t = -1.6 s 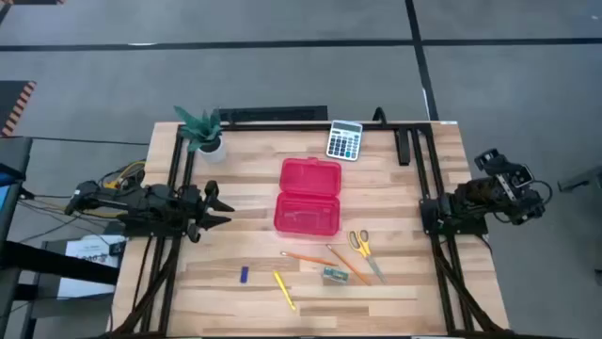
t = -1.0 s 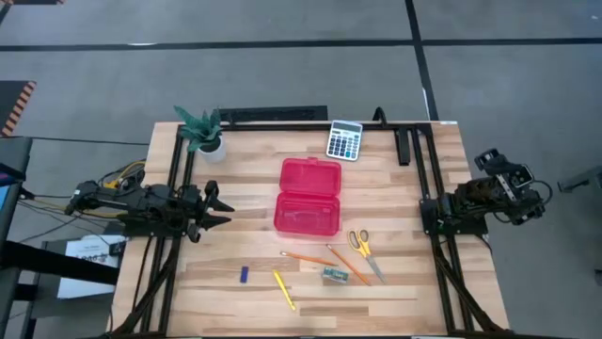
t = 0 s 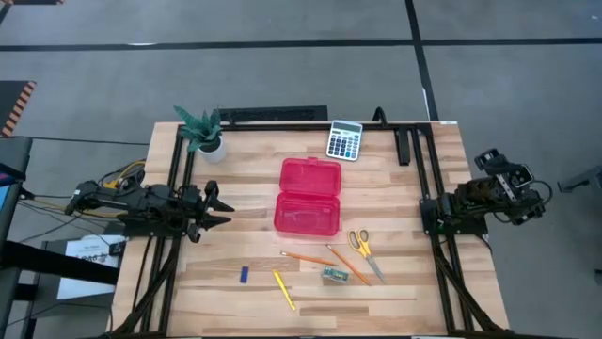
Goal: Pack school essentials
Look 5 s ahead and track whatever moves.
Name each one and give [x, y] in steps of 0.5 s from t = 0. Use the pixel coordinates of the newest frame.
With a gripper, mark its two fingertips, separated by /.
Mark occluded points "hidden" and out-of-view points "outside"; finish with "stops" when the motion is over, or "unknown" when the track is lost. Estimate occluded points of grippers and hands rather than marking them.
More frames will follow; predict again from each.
robot's left gripper: [234, 211]/[231, 218] [234, 203]/[232, 206] [232, 185]/[231, 185] stops
robot's right gripper: [540, 198]/[518, 165] [540, 198]/[518, 165] [540, 197]/[517, 164] [417, 198]/[402, 172] [379, 187]/[376, 170] [374, 186]/[372, 173] [374, 189]/[369, 183] [376, 227]/[382, 214] [381, 272]/[394, 257] [367, 257]/[376, 245] [359, 262]/[368, 252]

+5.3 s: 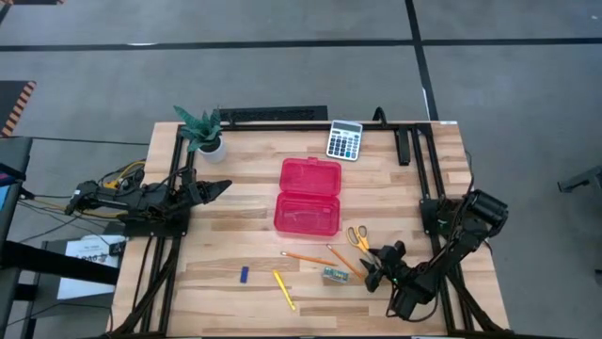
yellow-handled scissors: [364, 250] [365, 250] [365, 250] [364, 249] [371, 247] [370, 220] [337, 202] [317, 200] [300, 202] [303, 207] [304, 209]
robot's right gripper: [360, 259]/[370, 250] [361, 257]/[370, 247] [364, 259]/[373, 250] [368, 253]/[370, 251] [373, 249]/[375, 248] [372, 226]/[374, 224] [343, 207]/[345, 203] [320, 196]/[322, 193] [304, 207]/[305, 204] [305, 213]/[307, 210] [306, 214]/[307, 211]

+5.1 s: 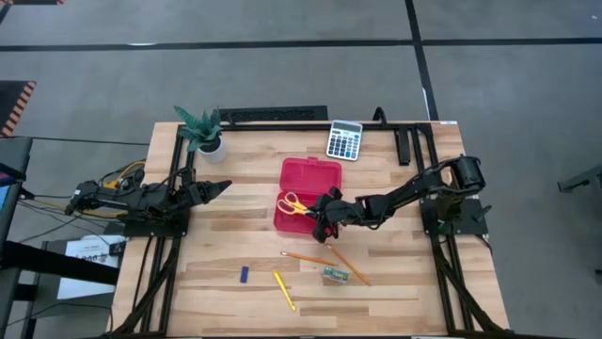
robot's right gripper: [306, 214]/[307, 211] [306, 214]/[307, 211] [308, 215]/[310, 212] [308, 223]/[309, 220] [305, 225]/[309, 216] [335, 231]/[338, 221] [357, 274]/[362, 264] [349, 275]/[354, 266] [356, 270]/[357, 269] [360, 268]/[360, 267] [354, 247]/[354, 246]

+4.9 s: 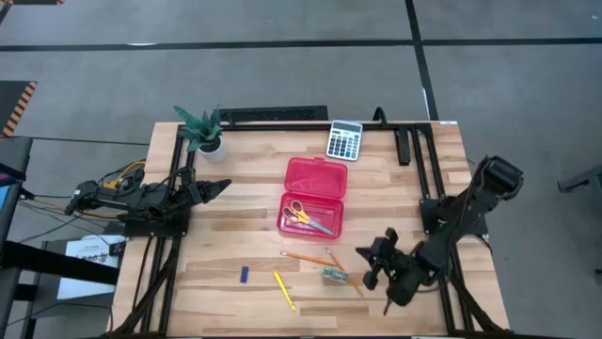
orange pencil: [345, 272] [345, 272] [345, 272] [340, 276] [335, 279] [336, 270] [339, 257] [325, 231] [314, 211] stops
orange pencil: [309, 259] [309, 259] [309, 259] [307, 257] [304, 256] [306, 248] [309, 240] stops
crayon box: [335, 277] [335, 277] [335, 277] [332, 281] [329, 285] [324, 294] [320, 304] stops
robot's right gripper: [355, 249]/[355, 249] [359, 289]/[361, 283] [350, 289]/[352, 278] [353, 291]/[357, 283] [352, 285]/[354, 281] [354, 277]/[354, 276] [351, 265]/[351, 265] [340, 237]/[341, 236] [328, 216]/[329, 215] [323, 215]/[323, 213] [323, 210]/[323, 208]

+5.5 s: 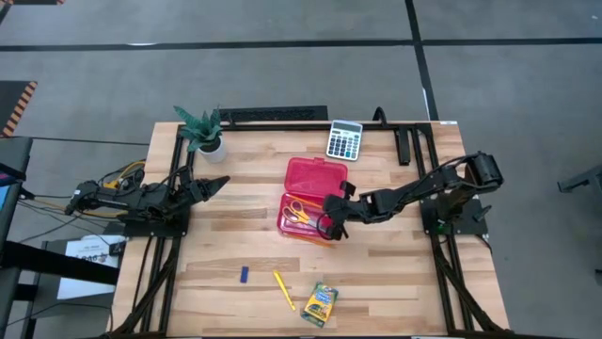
robot's right gripper: [323, 209]/[323, 207] [323, 210]/[324, 207] [320, 213]/[322, 208] [340, 252]/[341, 246] [334, 269]/[336, 256] [330, 264]/[332, 252] [331, 253]/[334, 242] [335, 251]/[337, 240] [334, 251]/[336, 241] [328, 250]/[331, 242] [331, 248]/[331, 248]

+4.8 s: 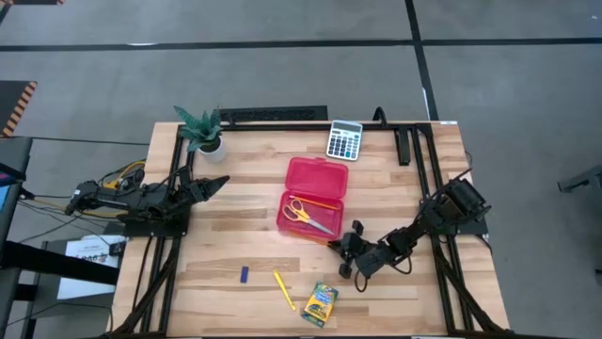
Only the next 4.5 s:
orange pencil: [309, 238] [301, 252] [302, 243] [309, 217] [311, 207] stops
robot's right gripper: [331, 248]/[332, 245] [325, 257]/[325, 256] [310, 253]/[310, 252] [321, 215]/[322, 213] [330, 213]/[331, 211] [330, 213]/[330, 211] [324, 217]/[326, 213] [326, 243]/[323, 230] [331, 290]/[319, 273] [331, 318]/[314, 303]

